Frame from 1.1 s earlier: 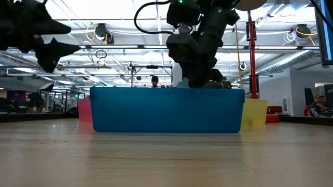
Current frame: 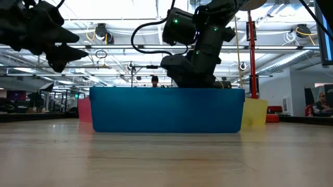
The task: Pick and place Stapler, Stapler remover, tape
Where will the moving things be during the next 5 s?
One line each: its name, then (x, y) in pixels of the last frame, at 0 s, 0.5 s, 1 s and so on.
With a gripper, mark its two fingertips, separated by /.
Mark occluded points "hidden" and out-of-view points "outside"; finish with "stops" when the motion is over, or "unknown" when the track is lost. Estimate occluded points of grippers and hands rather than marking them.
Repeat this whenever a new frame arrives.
robot's left gripper: (87, 53)/(79, 38) (86, 58)/(77, 43) (86, 58)/(77, 41) (81, 38)/(65, 19) (85, 35)/(72, 17) (79, 26)/(69, 10) (84, 33)/(75, 19) (84, 36)/(75, 23) (76, 42)/(64, 29) stops
robot's right gripper: (186, 118)/(188, 119) (180, 112)/(187, 116) (185, 61)/(189, 66) (226, 57)/(228, 62) (252, 44)/(252, 51) (261, 50)/(260, 56) (264, 44)/(261, 52) (270, 37)/(266, 45) (265, 48)/(263, 54) (265, 53)/(262, 59) (263, 43)/(260, 49)

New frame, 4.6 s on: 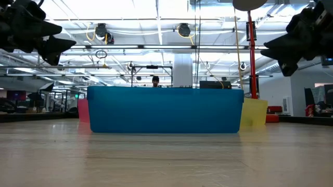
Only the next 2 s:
robot's right gripper: (265, 54)/(262, 60) (262, 37)/(259, 43) (262, 32)/(259, 39) stops

